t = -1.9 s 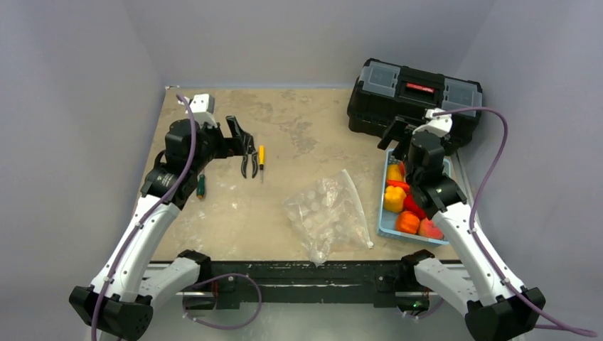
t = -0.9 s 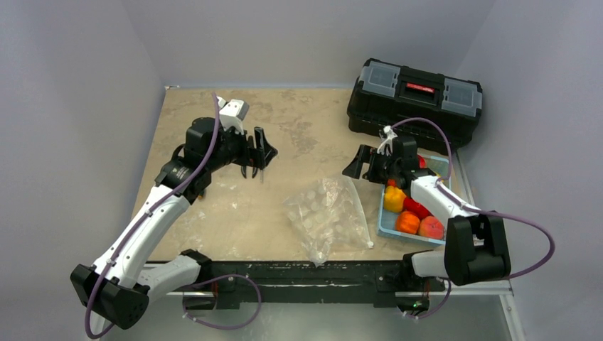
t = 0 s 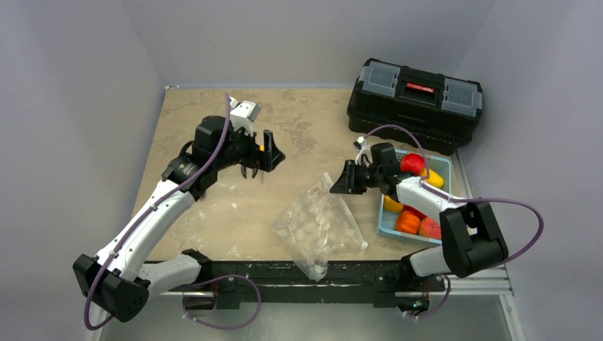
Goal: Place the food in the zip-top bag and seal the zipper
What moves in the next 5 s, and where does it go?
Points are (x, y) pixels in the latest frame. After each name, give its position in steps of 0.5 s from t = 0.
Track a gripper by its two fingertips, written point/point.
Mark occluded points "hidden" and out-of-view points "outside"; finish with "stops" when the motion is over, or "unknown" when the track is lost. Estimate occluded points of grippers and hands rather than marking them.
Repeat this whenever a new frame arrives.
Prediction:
clear zip-top bag: (319, 225) (309, 207) (307, 182) (290, 188) (296, 188) stops
robot's left gripper: (261, 148)/(284, 156) (265, 151)/(287, 160) (285, 162)/(304, 174) (296, 171)/(310, 183) (302, 181)/(308, 186) (297, 174)/(315, 190) (301, 171)/(314, 180) (303, 175)/(303, 176) stops
robot's right gripper: (331, 190)/(333, 190) (325, 181)/(325, 181) (330, 151)/(330, 151) (313, 158)/(313, 158) (316, 154)/(316, 154) (317, 152)/(317, 152) (312, 156)/(312, 156) (314, 154)/(322, 163) (318, 165)/(340, 169) (317, 182)/(317, 182) (318, 178)/(318, 178)

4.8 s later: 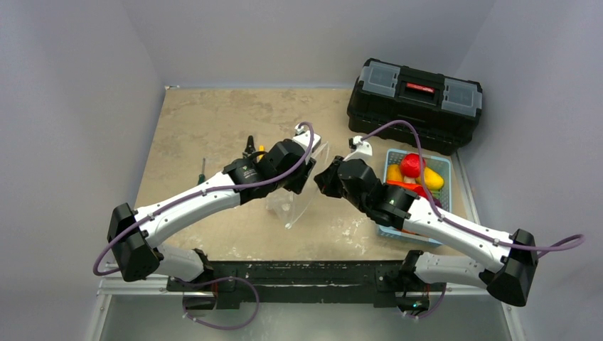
red apple: (413, 165) (413, 165) (413, 165) hidden hidden hidden hidden hidden (393, 154) (367, 157) (328, 165)
robot's left gripper: (295, 174)/(305, 180) (294, 172)/(294, 172) (298, 175)/(298, 175) (299, 177)/(299, 177) (301, 180)/(301, 180) (302, 181)/(302, 181) (303, 181)/(303, 181) (303, 180)/(303, 180) (301, 177)/(301, 177) stops
robot's right gripper: (316, 177)/(316, 177) (333, 178)/(334, 178) (322, 179)/(340, 178) (364, 160)/(391, 169) (400, 156)/(424, 172) (401, 157)/(424, 171) (403, 155)/(424, 169) (407, 157)/(422, 167) (406, 157)/(420, 166) (357, 155)/(371, 157) (325, 165)/(334, 159)

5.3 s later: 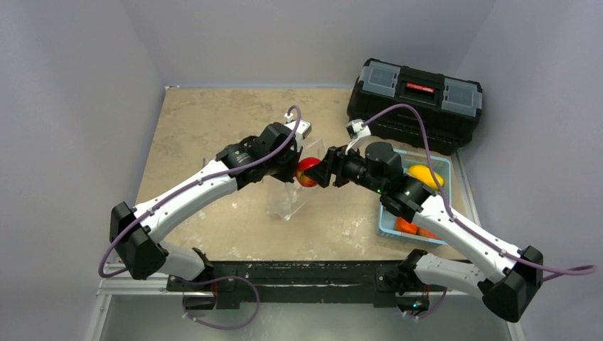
red apple: (309, 171) (318, 171) (303, 181) (286, 191) stops
red bell pepper: hidden hidden hidden hidden hidden hidden (404, 195) (373, 178) (337, 166) (313, 166) (304, 185)
robot's right gripper: (308, 170)/(320, 166) (312, 165)/(330, 162) (314, 162)/(336, 159) (362, 154)/(391, 160) (408, 170)/(430, 190) (413, 183)/(431, 206) (408, 193)/(422, 211) (407, 169)/(421, 185) (320, 164)/(336, 164) (299, 164)/(317, 163) (300, 173)/(326, 174)

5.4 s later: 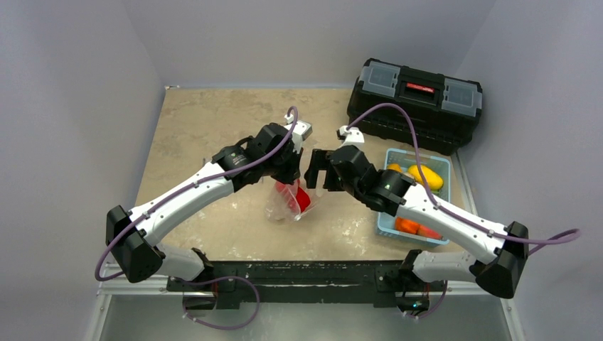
yellow bell pepper: hidden (394, 199) (394, 199) (394, 199) (394, 199) (393, 198) (390, 200) (394, 197) (409, 178) stops
robot's right gripper: (306, 174)/(333, 174) (369, 156)/(396, 168) (397, 177)/(418, 197) (387, 185)/(405, 205) (387, 185)/(403, 206) (388, 184)/(402, 205) (392, 189)/(400, 202) (402, 188)/(406, 194) (417, 170)/(422, 176) (419, 167)/(424, 173) (401, 165)/(422, 183)

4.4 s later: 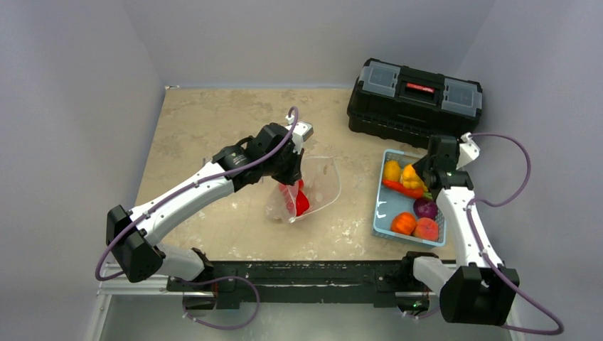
red bell pepper: (298, 203) (298, 203) (298, 203) (298, 203) (295, 203) (290, 204) (286, 204) stops
yellow bell pepper: (412, 176) (410, 178) (411, 176) (387, 164) (334, 172) (310, 188) (309, 197) stops
robot's right gripper: (421, 166)/(426, 172) (404, 163)/(424, 181) (402, 172)/(418, 184) (390, 158)/(404, 166) (333, 165)/(343, 161) (302, 185)/(315, 181) (302, 178)/(325, 174) (341, 161)/(369, 164) (387, 169)/(412, 184) (393, 163)/(408, 175) (387, 167)/(399, 175)

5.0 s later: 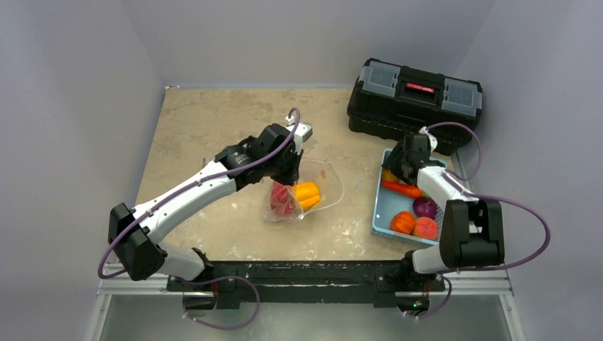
red apple: (283, 193) (283, 193) (283, 193) (283, 193) (282, 193) (281, 194) (282, 194) (294, 199) (297, 207) stops
red bell pepper: (282, 204) (282, 204) (282, 204) (282, 204) (281, 204) (280, 204) (280, 205) (299, 212) (301, 217) stops
yellow bell pepper: (306, 196) (306, 196) (306, 196) (306, 196) (306, 196) (305, 197) (306, 197) (317, 195) stops
small yellow-orange fruit: (391, 172) (392, 173) (386, 171) (366, 162) (339, 161) (322, 174) (309, 184) (316, 179) (306, 182) (302, 184) (300, 184)
robot's right gripper: (386, 166)/(398, 174) (385, 166)/(397, 174) (395, 159)/(407, 167) (394, 155)/(406, 162) (332, 160)/(343, 159) (309, 181)/(319, 176) (306, 188)/(318, 185) (309, 169)/(322, 171) (303, 174)/(325, 174) (339, 157)/(364, 162) (400, 158)/(422, 178)

